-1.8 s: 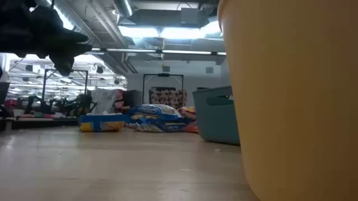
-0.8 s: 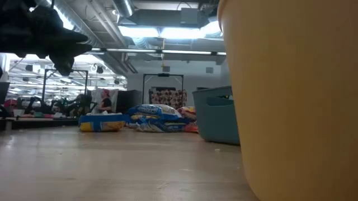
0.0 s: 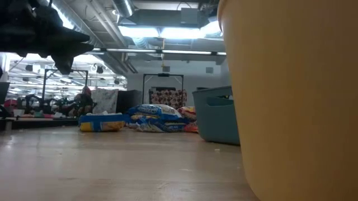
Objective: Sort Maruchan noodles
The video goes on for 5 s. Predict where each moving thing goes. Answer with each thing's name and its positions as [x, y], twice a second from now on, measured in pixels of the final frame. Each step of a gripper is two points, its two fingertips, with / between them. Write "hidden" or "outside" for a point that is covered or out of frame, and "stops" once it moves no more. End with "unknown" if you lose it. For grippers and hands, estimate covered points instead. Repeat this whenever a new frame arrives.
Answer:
robot's left gripper: [92, 45]/[88, 38] [95, 34]/[94, 26] [93, 32]/[93, 25] [93, 34]/[93, 27] [93, 35]/[93, 28] [93, 36]/[93, 28] [93, 36]/[93, 29] [93, 36]/[93, 29] [93, 37]/[93, 30] [92, 41]/[93, 35] [92, 41]/[93, 35]
robot's right gripper: [281, 33]/[276, 54] [275, 20]/[277, 39] [246, 58]/[262, 65] [250, 99]/[267, 102] [247, 119]/[264, 123] [255, 131]/[266, 132] [257, 122]/[257, 122] [252, 91]/[252, 91] [295, 53]/[295, 53] [357, 26]/[357, 26] outside

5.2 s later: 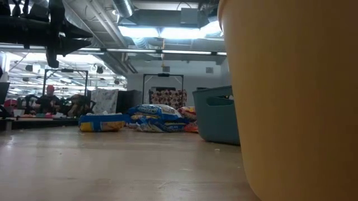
red noodle packet: [193, 113] [193, 113] [193, 113] [193, 113] [193, 113] [193, 113] [193, 113] [193, 113] [193, 113] [193, 113] [194, 104]
robot's right gripper: outside outside outside outside outside outside [229, 43]/[239, 50] [204, 92]/[221, 96] [196, 107]/[214, 112] [203, 112]/[209, 113] [205, 103]/[206, 103]

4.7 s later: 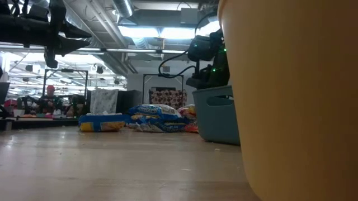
red noodle packet: [194, 113] [194, 98] [197, 52] hidden hidden hidden hidden hidden hidden hidden hidden
robot's left gripper: [90, 42]/[91, 36] [90, 42]/[91, 36] [91, 40]/[92, 34] [92, 37]/[93, 30] stops
robot's right gripper: [205, 113]/[206, 113] [205, 90]/[205, 90] [211, 36]/[211, 36] outside outside outside outside outside outside outside [235, 6]/[232, 13]

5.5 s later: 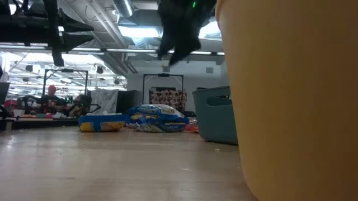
blue Maruchan noodle packet: [155, 112] [156, 113] [158, 113] [161, 113] [161, 110] [159, 110] [159, 114] [160, 115] [160, 117] [159, 118] [156, 121]
blue Maruchan noodle packet: [159, 124] [159, 124] [159, 124] [159, 124] [158, 124] [157, 125] [157, 125] [156, 125] [153, 125] stops
robot's left gripper: [94, 36]/[94, 29] [94, 36]/[94, 29] [94, 39]/[94, 32] [94, 40]/[95, 33] [94, 40]/[95, 33] [94, 40]/[95, 33] [94, 40]/[95, 34] [95, 43]/[95, 37] stops
robot's right gripper: [157, 52]/[169, 60] [150, 91]/[165, 90] [152, 106]/[168, 100] [161, 108]/[168, 106] [162, 99]/[163, 99] [162, 73]/[162, 73] [158, 72]/[163, 76] [152, 104]/[170, 105] [160, 112]/[171, 111] [163, 110]/[163, 110] [154, 80]/[154, 80]

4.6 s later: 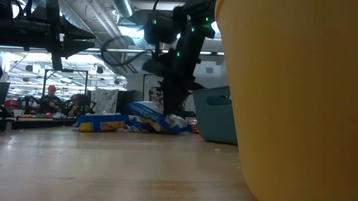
blue Maruchan noodle packet: [158, 118] [156, 121] [156, 121] [156, 120] [156, 120] [156, 121] [156, 121] [158, 123] stops
robot's left gripper: [95, 43]/[95, 37] [95, 43]/[95, 37] [95, 43]/[95, 37] [95, 44]/[95, 38] [95, 44]/[95, 38] [95, 44]/[95, 38] [95, 44]/[95, 38] [95, 48]/[96, 41] [95, 49]/[96, 43] stops
robot's right gripper: [162, 106]/[162, 106] [155, 76]/[155, 76] [145, 85]/[159, 93] [155, 109]/[171, 111] [163, 110]/[164, 110] [156, 89]/[156, 89] [122, 75]/[133, 80] [128, 101]/[149, 104] [144, 114]/[151, 115] [137, 102]/[137, 102] [144, 87]/[147, 89]

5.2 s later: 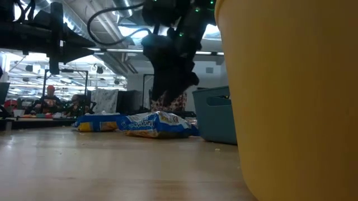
blue Maruchan noodle packet: [159, 125] [147, 124] [148, 126] [147, 106] [147, 87] [155, 66] [194, 35] [231, 79] [235, 105] hidden hidden
robot's right gripper: [150, 91]/[162, 98] [142, 106]/[163, 118] [146, 120]/[163, 128] [151, 120]/[158, 124] [151, 93]/[151, 94] [181, 54]/[181, 54] [213, 19]/[213, 19] [257, 58]/[257, 58] [255, 81]/[255, 81] [276, 86]/[260, 87] [207, 36]/[198, 38]

